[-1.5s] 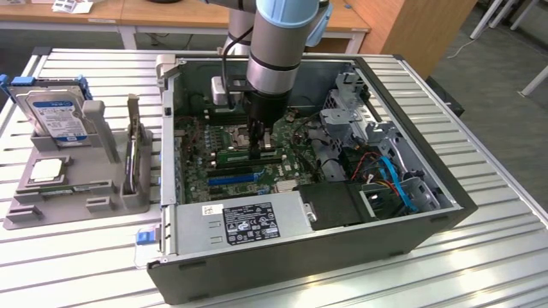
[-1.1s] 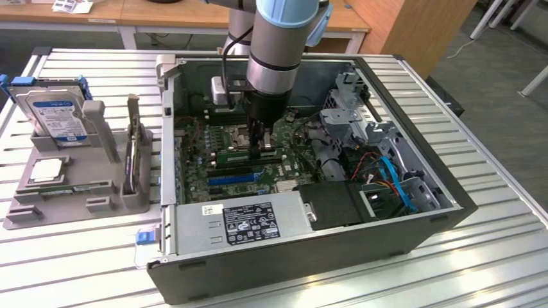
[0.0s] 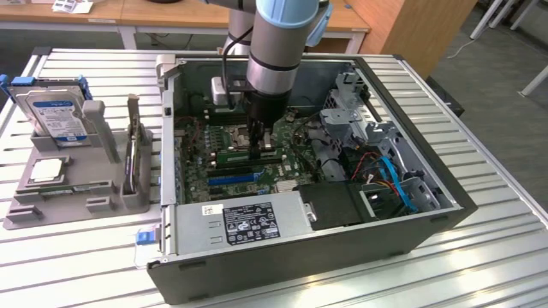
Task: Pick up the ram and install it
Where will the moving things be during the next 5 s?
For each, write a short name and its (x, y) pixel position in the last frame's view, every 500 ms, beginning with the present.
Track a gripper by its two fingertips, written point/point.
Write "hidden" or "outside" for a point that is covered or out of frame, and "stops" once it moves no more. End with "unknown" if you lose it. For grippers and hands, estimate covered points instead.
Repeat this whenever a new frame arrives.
gripper: (247, 156)/(247, 157) (247, 156)/(247, 158) (246, 157)/(247, 158) (246, 157)/(247, 159) (246, 154)/(247, 158) (248, 146)/(250, 150) (249, 139)/(251, 143) stops

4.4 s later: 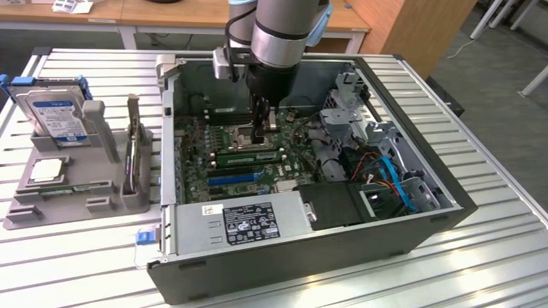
gripper: (250, 140)/(250, 141) (250, 140)/(250, 141) (250, 140)/(250, 141) (251, 140)/(251, 140) (258, 139)/(258, 140) (269, 139)/(269, 139) (271, 142)/(272, 142) (271, 145)/(271, 145) (270, 148)/(270, 148) stops

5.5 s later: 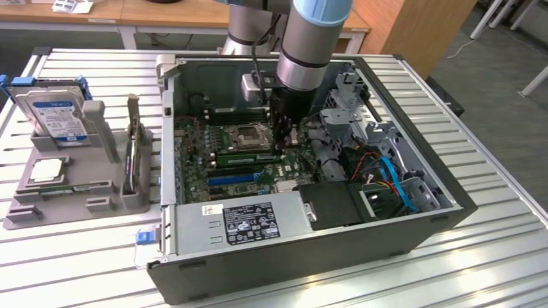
gripper: (269, 153)/(269, 153) (266, 148)/(266, 148) (253, 148)/(253, 148) (239, 150)/(239, 150) (227, 151)/(227, 151) (218, 152)/(218, 152) (218, 155)/(218, 155) (218, 158)/(218, 158) (218, 157)/(218, 158) (226, 150)/(226, 151) (238, 148)/(238, 148)

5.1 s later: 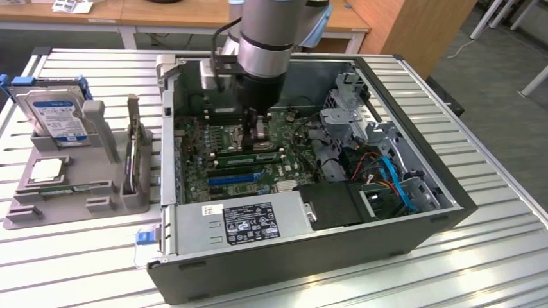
gripper: (241, 148)/(241, 148) (252, 147)/(252, 147) (260, 142)/(260, 143) (262, 134)/(262, 134) (264, 125)/(264, 125) (266, 116)/(266, 116) (268, 105)/(268, 106) (269, 99)/(269, 100) (269, 99)/(269, 99) (270, 93)/(271, 94) (270, 93)/(271, 94)

